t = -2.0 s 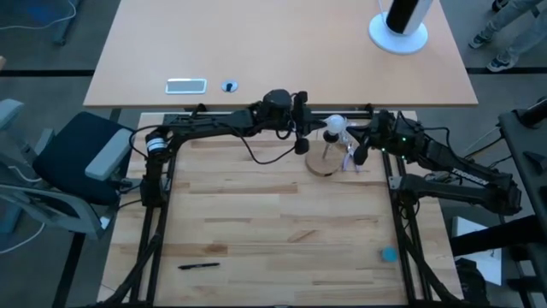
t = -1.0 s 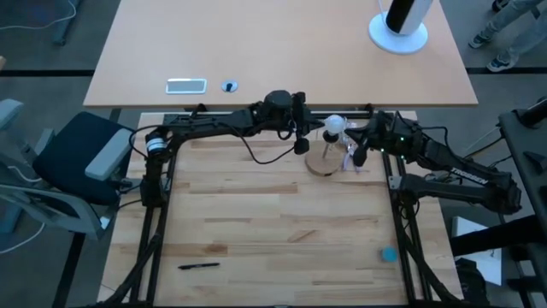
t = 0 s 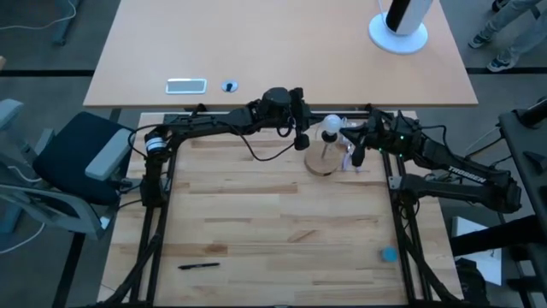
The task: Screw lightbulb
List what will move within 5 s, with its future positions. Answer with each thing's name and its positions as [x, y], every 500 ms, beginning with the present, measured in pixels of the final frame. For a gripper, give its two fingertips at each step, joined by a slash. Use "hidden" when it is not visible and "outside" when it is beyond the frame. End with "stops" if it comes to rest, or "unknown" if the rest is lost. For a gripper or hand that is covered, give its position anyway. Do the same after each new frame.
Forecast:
robot's left gripper: [323, 121]/[323, 121] [322, 123]/[322, 123] [310, 122]/[310, 122] [312, 126]/[312, 126] [318, 125]/[318, 125] [321, 124]/[321, 124] [322, 124]/[322, 124] [321, 122]/[321, 122] [323, 126]/[323, 126] [323, 122]/[323, 122] [322, 127]/[322, 127]

